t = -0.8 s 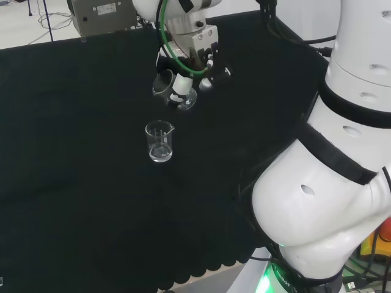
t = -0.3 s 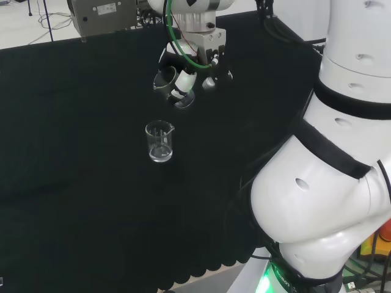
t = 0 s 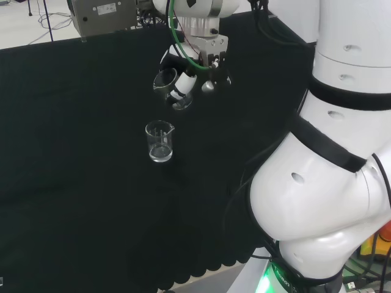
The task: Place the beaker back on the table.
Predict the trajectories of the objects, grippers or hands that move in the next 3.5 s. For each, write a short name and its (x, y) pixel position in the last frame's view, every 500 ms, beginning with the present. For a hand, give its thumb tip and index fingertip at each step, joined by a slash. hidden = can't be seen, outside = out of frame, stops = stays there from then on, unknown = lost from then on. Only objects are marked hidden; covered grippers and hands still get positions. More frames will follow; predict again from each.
clear glass beaker: (173, 90) (171, 91) (170, 95) (172, 98) (173, 101) (175, 100) stops
five-fingered robot hand: (170, 101)/(162, 75) (167, 101)/(163, 76) (165, 104)/(164, 81) (166, 106)/(165, 84) (168, 109)/(166, 87) (173, 108)/(167, 85) (174, 103)/(169, 80) (178, 92)/(174, 66)

